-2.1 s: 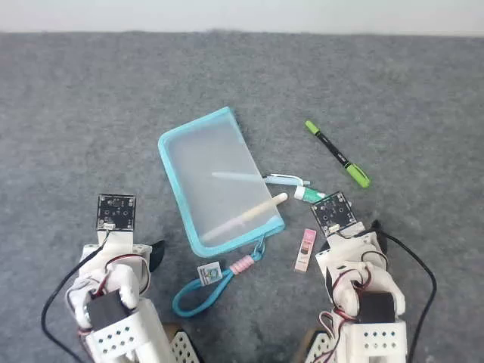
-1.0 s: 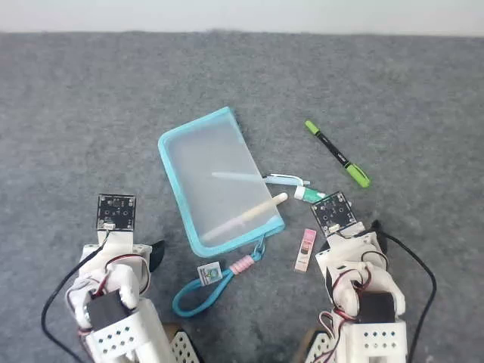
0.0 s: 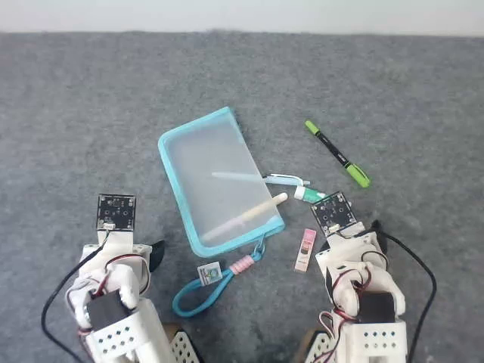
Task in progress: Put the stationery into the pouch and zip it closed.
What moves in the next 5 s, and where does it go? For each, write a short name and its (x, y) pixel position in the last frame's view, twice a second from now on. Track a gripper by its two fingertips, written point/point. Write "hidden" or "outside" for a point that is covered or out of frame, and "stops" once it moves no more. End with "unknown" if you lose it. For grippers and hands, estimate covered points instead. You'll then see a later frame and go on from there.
translucent blue-edged zip pouch: (218, 182) (218, 182) (218, 182) (218, 182) (218, 182) (216, 176) (212, 163) (209, 150) stops
light blue pen: (261, 178) (261, 178) (261, 178) (261, 178) (261, 178) (261, 178) (261, 174) (260, 170) stops
left gripper: (164, 240)/(155, 242) (177, 241)/(167, 242) (177, 231)/(163, 237) stops
right gripper: (377, 220)/(368, 227) (375, 221)/(367, 227) (391, 201)/(367, 216) (389, 187)/(351, 210) (340, 180)/(306, 206) (290, 191)/(260, 212) (282, 182)/(255, 202) (275, 174)/(250, 193) (275, 188)/(253, 203) (273, 205)/(258, 215) (285, 201)/(275, 207)

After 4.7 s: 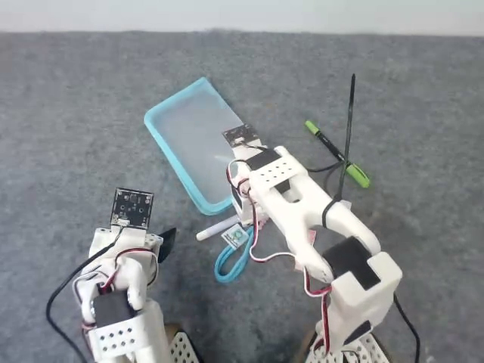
translucent blue-edged zip pouch: (207, 146) (209, 147) (209, 147) (209, 147) (209, 147) (209, 147) (216, 149) (223, 165) (223, 167) (220, 169) (213, 156)
left gripper: (176, 228)/(161, 235) (176, 228)/(161, 235) (176, 228)/(161, 235) (176, 228)/(161, 235) (176, 228)/(161, 235) (176, 228)/(161, 235) (175, 219)/(150, 227) (187, 195)/(141, 205) (192, 174)/(146, 185) (180, 166)/(147, 178) (198, 181)/(173, 185)
right gripper: (271, 208)/(259, 216) (295, 197)/(286, 202) (294, 202)/(285, 207) (290, 200)/(279, 207) (287, 198)/(273, 206) (297, 195)/(287, 200) (303, 184)/(295, 189) (299, 200)/(290, 206) (295, 202)/(287, 208) (289, 207)/(281, 213) (283, 193)/(275, 199)

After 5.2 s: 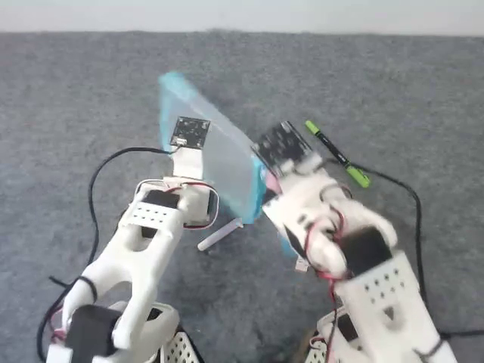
translucent blue-edged zip pouch: (210, 149) (199, 142) (191, 138) (171, 151) (210, 136) (205, 155) (215, 146) (206, 138) (202, 156) (201, 161) (204, 163)
light blue pen: hidden hidden (261, 169) (261, 169) (261, 169) (261, 169) hidden (265, 163) (268, 158) stops
left gripper: (208, 189)/(185, 189) (194, 187)/(173, 187) (154, 181)/(136, 185) (173, 184)/(136, 193) (192, 199)/(155, 203) (175, 185)/(145, 191) (179, 180)/(150, 186) (180, 186)/(151, 189) (162, 179)/(124, 186) (213, 213)/(177, 206) (229, 222)/(200, 209)
right gripper: (281, 186)/(273, 192) (252, 205)/(245, 212) (233, 217)/(225, 224) (238, 224)/(231, 230) (253, 202)/(245, 208) (245, 211)/(236, 217) (256, 188)/(248, 194) (233, 214)/(225, 220) (240, 210)/(232, 216) (250, 211)/(241, 217) (253, 219)/(245, 225)

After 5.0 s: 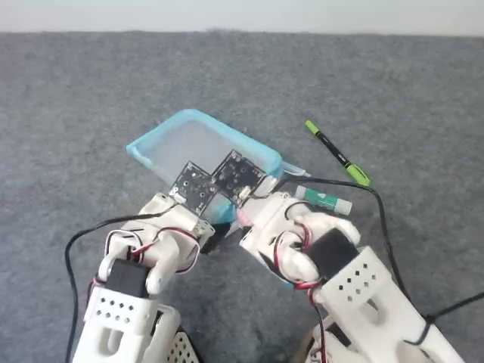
translucent blue-edged zip pouch: (204, 163) (194, 145) (202, 132) (203, 132) (198, 154) (198, 154) (198, 154) (198, 154) (198, 154) (201, 153) (206, 156)
left gripper: (229, 222)/(200, 209) (213, 198)/(186, 199) (207, 194)/(175, 198) (208, 189)/(165, 194) (206, 186)/(160, 193) (199, 185)/(152, 193) (187, 178)/(136, 193) (187, 177)/(136, 193) (188, 177)/(136, 193) (191, 181)/(141, 194) (209, 194)/(161, 198)
right gripper: (253, 219)/(245, 225) (250, 221)/(242, 227) (251, 231)/(243, 237) (263, 231)/(248, 242) (264, 226)/(244, 241) (256, 215)/(235, 231) (254, 212)/(233, 228) (260, 210)/(242, 224) (260, 214)/(248, 223) (259, 207)/(251, 214) (259, 209)/(251, 215)

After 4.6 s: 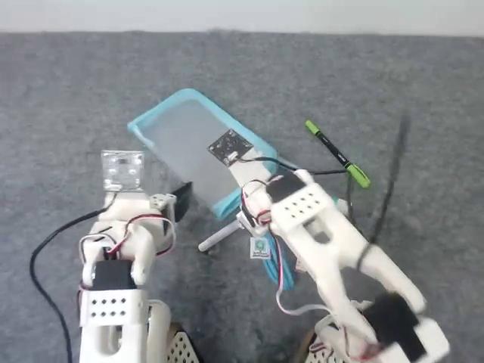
translucent blue-edged zip pouch: (202, 153) (207, 156) (212, 160) (213, 161) (210, 157) (199, 147) (192, 150) (192, 150) (192, 150) (203, 151) (212, 155)
left gripper: (192, 181)/(142, 194) (213, 197)/(165, 200) (234, 212)/(188, 205) (238, 210)/(193, 206) (234, 204)/(198, 201) (212, 194)/(189, 196) (201, 186)/(163, 191) (143, 166)/(102, 183) (138, 168)/(98, 185) (169, 182)/(130, 190) (204, 198)/(165, 197)
right gripper: (259, 205)/(251, 212) (259, 210)/(251, 216) (259, 215)/(251, 221) (261, 217)/(253, 223) (263, 221)/(255, 227) (277, 218)/(257, 234) (274, 204)/(244, 227) (233, 204)/(209, 225) (226, 218)/(213, 228) (249, 204)/(239, 212) (262, 198)/(254, 204)

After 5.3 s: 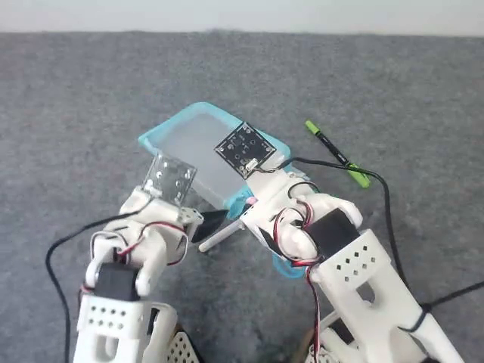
translucent blue-edged zip pouch: (215, 159) (211, 159) (254, 157) (266, 155) (318, 211) (318, 211) (318, 211) (318, 211) (327, 203) (332, 201) (337, 199)
green and black marker: (338, 154) (338, 154) (338, 154) (340, 153) (360, 163) stops
left gripper: (228, 210)/(189, 203) (230, 206)/(203, 203) (209, 194)/(203, 196) (217, 197)/(211, 198) (247, 195)/(242, 199) (198, 184)/(191, 188) (149, 173)/(140, 177) (100, 162)/(89, 166) stops
right gripper: (261, 201)/(253, 207) (256, 210)/(247, 216) (268, 213)/(259, 219) (252, 221)/(243, 228) (255, 238)/(244, 253) (251, 232)/(237, 249) (246, 226)/(230, 245) (242, 219)/(224, 240) (253, 203)/(231, 223) (256, 204)/(233, 223) (258, 206)/(235, 223)

